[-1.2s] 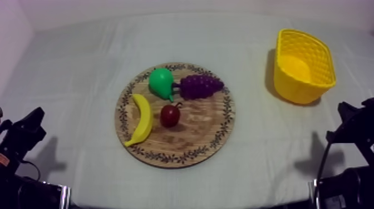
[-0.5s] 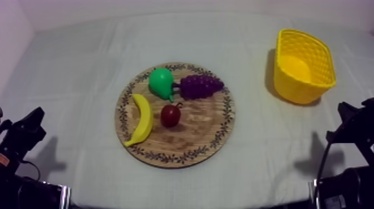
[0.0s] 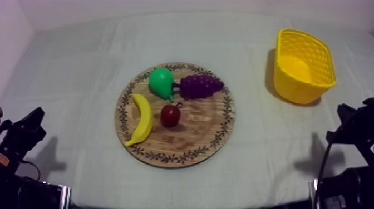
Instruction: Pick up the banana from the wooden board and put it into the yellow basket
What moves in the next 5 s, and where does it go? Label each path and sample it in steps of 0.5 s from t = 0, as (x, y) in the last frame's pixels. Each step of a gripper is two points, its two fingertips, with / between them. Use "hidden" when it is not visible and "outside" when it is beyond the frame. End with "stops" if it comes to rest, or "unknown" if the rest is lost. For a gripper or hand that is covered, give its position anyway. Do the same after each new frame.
robot's right gripper: (340, 108)/(341, 107) (348, 89)/(349, 89) (353, 27)/(353, 27) (285, 3)/(286, 3) (196, 49)/(196, 49) (140, 100)/(162, 91) (117, 98)/(166, 86) (120, 95)/(162, 85) (126, 109)/(164, 98) (130, 118)/(162, 105) (140, 116)/(155, 109)

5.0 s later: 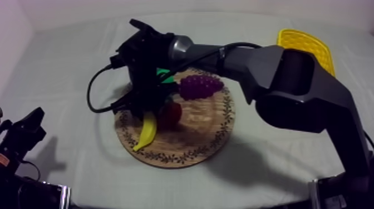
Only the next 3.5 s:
yellow banana: (147, 124) (197, 75) (247, 25) (268, 30) (282, 48) (297, 66) (301, 70) (301, 70)
robot's right gripper: (140, 116)/(155, 109) (139, 80)/(154, 75) (224, 8)/(239, 8) (296, 28)/(308, 30) (296, 45)/(318, 49) (322, 32)/(339, 37) (343, 69)/(346, 70) (341, 111)/(341, 111)

